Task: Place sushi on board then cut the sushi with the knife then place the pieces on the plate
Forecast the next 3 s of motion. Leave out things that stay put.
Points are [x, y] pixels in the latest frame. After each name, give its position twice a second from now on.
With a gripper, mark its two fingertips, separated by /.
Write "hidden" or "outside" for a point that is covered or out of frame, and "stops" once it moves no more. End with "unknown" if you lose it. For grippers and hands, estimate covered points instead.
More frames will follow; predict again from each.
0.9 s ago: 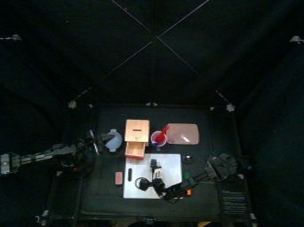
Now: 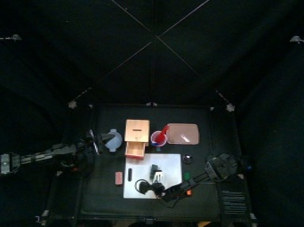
robot's right gripper: [152, 182]/[153, 172] [162, 178]/[167, 168] [167, 160]/[172, 150] [174, 141]/[179, 133] [166, 132]/[171, 123] [161, 130]/[165, 122] [162, 131]/[166, 124]

